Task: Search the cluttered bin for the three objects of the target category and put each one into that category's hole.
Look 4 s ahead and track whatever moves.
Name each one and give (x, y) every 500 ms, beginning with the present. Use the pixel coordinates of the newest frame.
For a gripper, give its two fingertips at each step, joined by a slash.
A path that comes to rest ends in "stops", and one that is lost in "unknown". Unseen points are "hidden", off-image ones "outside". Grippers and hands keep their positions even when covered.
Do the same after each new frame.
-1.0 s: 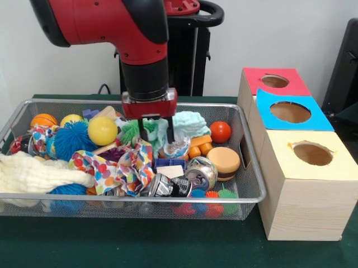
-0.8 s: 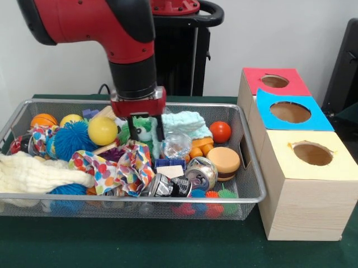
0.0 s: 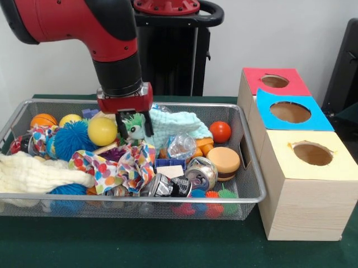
yellow smiley ball: (102, 131) (102, 131) (95, 134) (96, 136) (92, 136) (88, 135) (74, 131) (49, 145) (42, 144)
green plush toy: (135, 130) (137, 130) (129, 134) (130, 136) (127, 136) (125, 134) (138, 136) stops
mint green cloth: (174, 128) (174, 127) (169, 128) (169, 129) (168, 128) (166, 126) (175, 130) stops
blue spiky ball: (76, 141) (76, 141) (69, 141) (69, 141) (66, 141) (65, 142) (69, 144) (75, 142) (76, 143)
purple spiky ball: (114, 158) (114, 158) (114, 158) (114, 159) (114, 158) (111, 156) (107, 156) (106, 157) (114, 157)
flat wooden block: (105, 150) (105, 150) (103, 150) (103, 151) (101, 151) (97, 151) (80, 154) (74, 158) (94, 155)
gripper: (147, 135)/(128, 137) (146, 133)/(128, 136) (138, 137)/(120, 142) (141, 141)/(123, 147) (137, 140)/(119, 146) (129, 132)/(111, 140) (109, 129)/(91, 139) (101, 132)/(83, 141) (129, 148)/(111, 158)

